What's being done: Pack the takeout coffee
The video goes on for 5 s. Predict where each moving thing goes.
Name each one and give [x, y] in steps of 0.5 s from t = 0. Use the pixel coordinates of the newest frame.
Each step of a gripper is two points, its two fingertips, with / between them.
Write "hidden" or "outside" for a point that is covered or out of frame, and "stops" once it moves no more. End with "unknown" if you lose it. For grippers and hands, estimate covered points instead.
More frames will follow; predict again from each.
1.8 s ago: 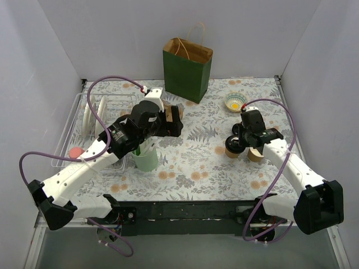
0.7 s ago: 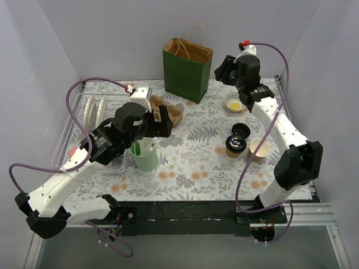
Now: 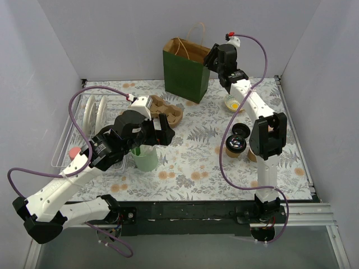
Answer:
green paper bag: [187, 70] [192, 78] [197, 87] [204, 93] [203, 104] [192, 141] [194, 142] stops
robot's left gripper: [152, 130]/[174, 132] [146, 128]/[169, 129] [141, 109]/[164, 106] [141, 100]/[163, 96] [136, 98]/[159, 94] [133, 98]/[157, 96] [134, 100]/[158, 100] [140, 98]/[163, 99] [140, 92]/[161, 95] [151, 85]/[167, 88] [150, 100]/[163, 102]
robot's right gripper: [205, 58]/[211, 61] [207, 64]/[207, 64] [221, 72]/[221, 72] [223, 75]/[223, 75] [224, 82]/[224, 82] [220, 123]/[220, 123] [223, 124]/[224, 124] [230, 123]/[230, 123] [230, 120]/[241, 120] [229, 128]/[239, 126] [235, 124]/[246, 124]

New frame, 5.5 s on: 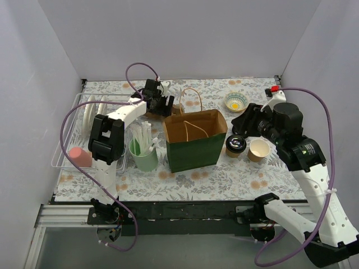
brown pulp cup carrier: [163, 111] [163, 111] [163, 111] [163, 111] [163, 111] [163, 110] [163, 103] [162, 90] [160, 83] [159, 92] [159, 95]
robot's left gripper: [157, 112]/[170, 115] [157, 105]/[169, 108] [157, 106]/[168, 109] [159, 107]/[166, 109] [158, 107]/[166, 109] [159, 108]/[166, 109] [158, 99]/[165, 100] [158, 88]/[165, 87] [154, 81]/[161, 78] [152, 90]/[159, 86] [152, 92]/[158, 88]
robot's right gripper: [233, 120]/[243, 121] [235, 122]/[246, 123] [234, 122]/[245, 123] [235, 121]/[245, 122] [236, 122]/[247, 123] [237, 122]/[247, 123] [238, 121]/[248, 122] [238, 109]/[249, 110] [235, 95]/[245, 96] [197, 73]/[205, 74] [182, 83]/[191, 84]

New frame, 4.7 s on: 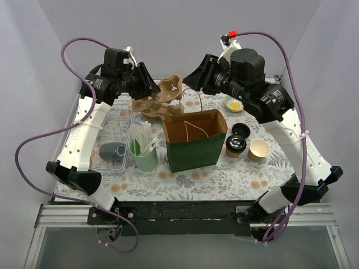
brown pulp cup carrier: [159, 94] [159, 95] [159, 96] [173, 95] [188, 103] [200, 103] [204, 99] [205, 97] [206, 106] [203, 120] [200, 127]
robot's left gripper: [152, 93]/[159, 89] [152, 93]/[159, 89] [152, 94]/[159, 91] [145, 80]/[160, 70] [144, 86]/[161, 78] [146, 102]/[162, 94] [153, 123]/[163, 117] [158, 130]/[166, 126] [162, 131]/[167, 129] [165, 131]/[166, 130] [166, 131]/[167, 130]
robot's right gripper: [184, 79]/[192, 81] [180, 83]/[188, 85] [179, 84]/[179, 84] [192, 81]/[192, 81] [219, 94]/[219, 94] [227, 92]/[227, 92] [227, 92]/[227, 92] [230, 87]/[230, 87] [231, 96]/[231, 96] [227, 111]/[227, 111] [222, 121]/[222, 121]

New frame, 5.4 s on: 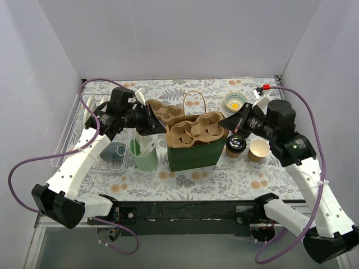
brown pulp cup carrier: [197, 130] [197, 130] [197, 133] hidden hidden hidden [195, 146] [195, 139] stops
robot's left gripper: [165, 131]/[166, 130] [166, 131]/[167, 131] [165, 130]/[166, 130] [165, 129]/[166, 129] [160, 125]/[169, 121] [161, 129]/[169, 126] [164, 98]/[176, 94] [148, 115]/[161, 111] [148, 128]/[159, 125] [151, 127]/[163, 123] [149, 125]/[160, 122]
robot's right gripper: [220, 121]/[220, 121] [219, 123]/[219, 123] [218, 125]/[218, 125] [222, 115]/[226, 116] [224, 117]/[233, 118] [221, 123]/[226, 123] [220, 113]/[220, 113] [226, 132]/[226, 132] [225, 133]/[225, 133] [226, 133]/[226, 133] [228, 135]/[228, 135]

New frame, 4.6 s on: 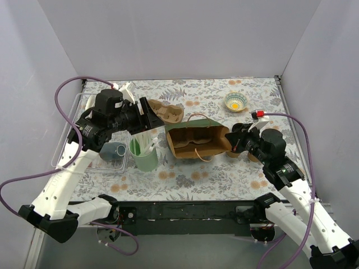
robot's left gripper: [151, 126]/[163, 122] [150, 131]/[160, 128] [161, 144]/[170, 142] [170, 146]/[175, 145] [171, 143]/[172, 143] [170, 140]/[171, 141] [168, 143]/[169, 143] [169, 144]/[170, 144] stops
robot's right gripper: [226, 134]/[226, 134] [228, 134]/[228, 134] [228, 133]/[228, 133] [228, 132]/[228, 132] [226, 136]/[236, 136] [232, 127]/[248, 129] [231, 133]/[249, 135] [230, 137]/[246, 138] [230, 140]/[245, 141] [229, 139]/[245, 140] [230, 136]/[246, 137]

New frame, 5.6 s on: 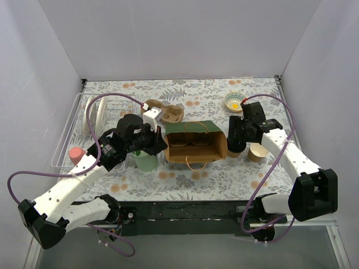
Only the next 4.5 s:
coffee cup with black lid: [235, 146] [235, 146] [235, 146] [235, 146] [236, 139] [237, 122] [226, 111] [218, 123] [216, 124] [208, 130]
robot's left gripper: [166, 145]/[167, 146] [166, 145]/[167, 146] [166, 145]/[167, 146] [166, 146]/[167, 146] [166, 146]/[167, 147] [167, 144]/[168, 144] [171, 142]/[172, 142] stops
robot's right gripper: [229, 138]/[245, 139] [229, 138]/[247, 139] [228, 140]/[246, 141] [230, 140]/[245, 141] [230, 141]/[246, 141] [233, 119]/[250, 116] [231, 109]/[245, 96] [221, 132]/[230, 117] [223, 125]/[232, 109] [217, 133]/[225, 117]

